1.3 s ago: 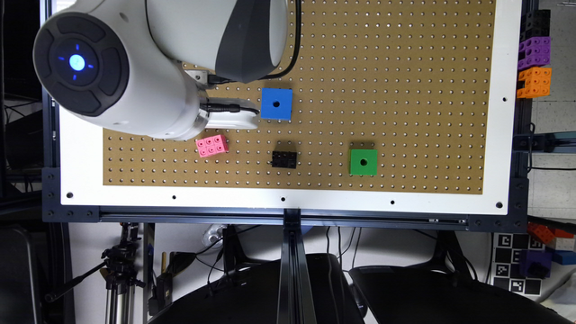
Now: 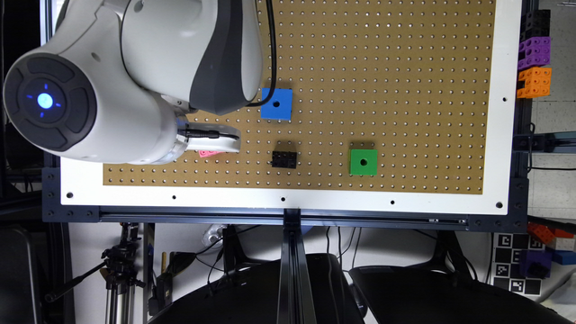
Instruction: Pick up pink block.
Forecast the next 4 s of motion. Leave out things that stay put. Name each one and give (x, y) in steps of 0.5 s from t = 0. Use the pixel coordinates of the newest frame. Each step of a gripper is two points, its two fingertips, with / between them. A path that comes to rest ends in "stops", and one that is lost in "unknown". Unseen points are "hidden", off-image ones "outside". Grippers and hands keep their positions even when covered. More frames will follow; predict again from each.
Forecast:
robot gripper: (154, 138)/(213, 140) (162, 141)/(217, 143) (173, 143)/(224, 145) (183, 145)/(230, 146) (190, 145)/(230, 147) (195, 145)/(227, 147) (193, 145)/(222, 146) (185, 144)/(217, 146) (175, 142)/(209, 144)

